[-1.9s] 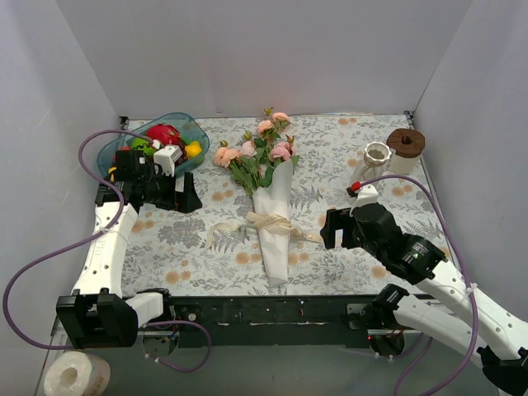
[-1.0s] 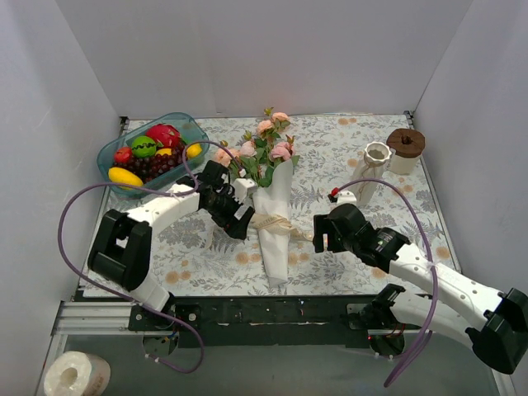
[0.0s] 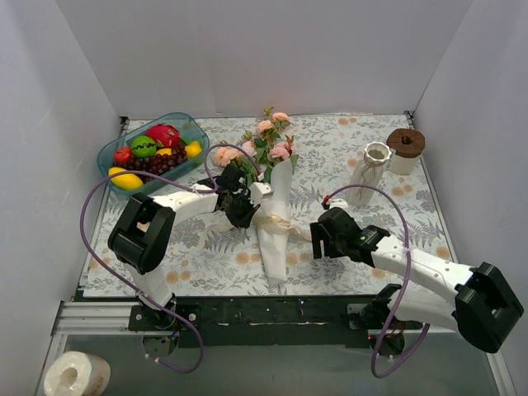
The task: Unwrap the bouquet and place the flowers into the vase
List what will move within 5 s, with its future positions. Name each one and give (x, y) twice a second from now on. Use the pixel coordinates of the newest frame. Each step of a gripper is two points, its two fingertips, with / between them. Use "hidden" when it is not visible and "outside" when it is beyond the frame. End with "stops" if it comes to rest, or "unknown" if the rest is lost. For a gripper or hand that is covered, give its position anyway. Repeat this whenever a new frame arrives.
cream ribbon: (266, 224) (264, 224) (263, 224) (264, 223) (269, 213) (269, 222) (272, 228) (276, 230) stops
robot's left gripper: (248, 226)/(249, 226) (247, 219)/(248, 220) (247, 221)/(247, 221) (247, 220)/(247, 221) (242, 205)/(243, 205) (206, 198)/(207, 199) (177, 193)/(179, 194) (160, 170)/(188, 176) (233, 183)/(246, 191) (241, 173)/(252, 183) (242, 179)/(250, 187)
robot's right gripper: (315, 250)/(338, 246) (305, 241)/(328, 233) (296, 238)/(316, 228) (303, 234)/(303, 234) (326, 222)/(326, 222) (362, 217)/(362, 217) (398, 208)/(398, 208) (388, 200)/(422, 206) (367, 192)/(400, 192) (357, 196)/(387, 192) (355, 196)/(385, 191)

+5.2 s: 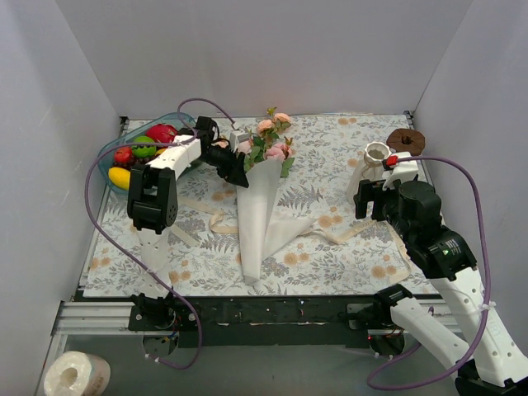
robot's left gripper: (244, 182)/(249, 186) (248, 180)/(248, 181) (253, 168)/(253, 169) (264, 160)/(270, 170) (234, 169)/(243, 178) (235, 185)/(240, 192) (238, 189)/(238, 190) (243, 178)/(243, 178) (265, 175)/(265, 177) (249, 177)/(257, 188) (239, 187)/(244, 196)

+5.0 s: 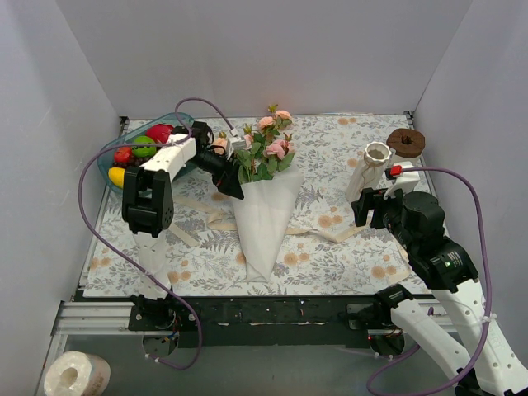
white wrapping paper: (265, 218) (265, 218) (264, 217) (264, 217) (266, 215) (277, 221) (283, 225) stops
robot's left gripper: (239, 188)/(244, 197) (240, 190)/(242, 194) (241, 190)/(241, 190) (251, 183)/(251, 184) (283, 180)/(287, 192) (260, 146)/(274, 161) (250, 174)/(268, 190) (265, 176)/(277, 194) (268, 193)/(272, 201) (267, 188)/(273, 199) (264, 195)/(269, 203)

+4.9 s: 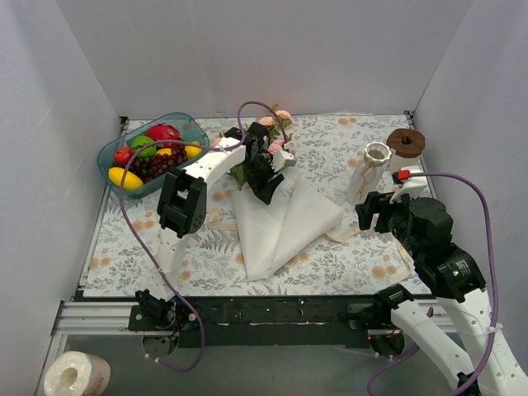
white wrapping paper: (282, 222) (282, 222) (284, 220) (278, 228) (271, 236) (267, 241) (265, 242) (264, 241) (263, 239) (260, 241) (256, 245)
robot's left gripper: (265, 195)/(269, 203) (266, 199)/(266, 199) (264, 187)/(265, 188) (239, 183)/(239, 184) (212, 189)/(212, 190) (197, 204)/(197, 204) (193, 202)/(194, 202) (192, 201)/(192, 202) (185, 180)/(191, 202) (163, 142)/(177, 163) (154, 127)/(169, 142)
robot's right gripper: (356, 205)/(382, 201) (357, 205)/(382, 201) (354, 205)/(379, 201) (353, 197)/(379, 192) (353, 192)/(381, 185) (303, 207)/(323, 193) (254, 216)/(268, 198) (246, 212)/(253, 204) (240, 204)/(240, 204) (191, 220)/(191, 220) (169, 249)/(181, 226)

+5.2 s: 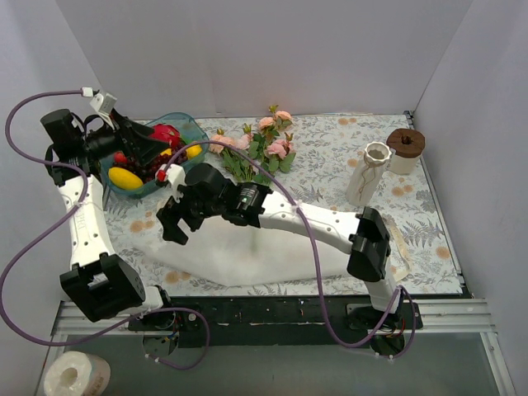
robot's left gripper: (154, 129)/(169, 142) (197, 177)/(210, 188) (215, 188)/(226, 200) (215, 183)/(225, 196) (216, 182)/(225, 195) (215, 181)/(225, 194) (214, 177)/(224, 192) (213, 175)/(223, 190) (208, 159)/(223, 173) (202, 146)/(218, 161) (201, 161)/(215, 177)
robot's right gripper: (163, 237)/(178, 213) (248, 197)/(269, 182) (280, 213)/(295, 205) (265, 215)/(272, 208) (263, 212)/(270, 205) (261, 217)/(268, 211) (261, 218)/(262, 216) (261, 213)/(261, 213) (250, 220)/(250, 220) (261, 274)/(261, 271) (271, 326)/(271, 302)

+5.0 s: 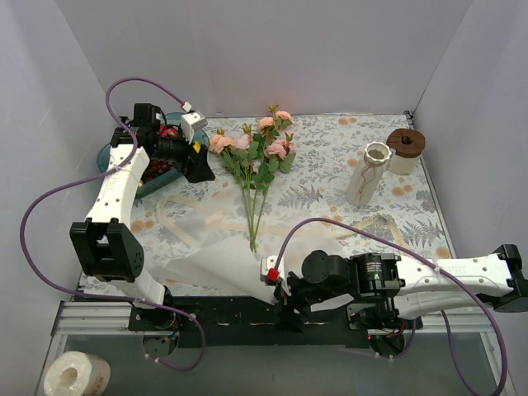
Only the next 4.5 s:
white wrapping paper: (246, 252) (248, 264) (250, 271) (247, 270) stops
pink rose stem: (271, 169) (271, 169) (271, 169) (272, 169) (274, 168) (275, 169) (278, 171) (300, 119) (349, 45) (395, 38)
robot's left gripper: (201, 161)/(215, 177) (203, 174)/(214, 193) (212, 177)/(222, 188) (194, 177)/(211, 187) (184, 176)/(206, 189) (183, 180)/(205, 193) (180, 180)/(202, 193) (179, 175)/(201, 190) stops
robot's right gripper: (271, 329)/(271, 303) (276, 329)/(276, 300) (273, 205)/(294, 196) (265, 194)/(280, 191) (264, 199)/(275, 197) (262, 195)/(270, 194) (272, 186)/(272, 186) (282, 153)/(282, 153) (353, 73)/(353, 73) (393, 58)/(393, 58)

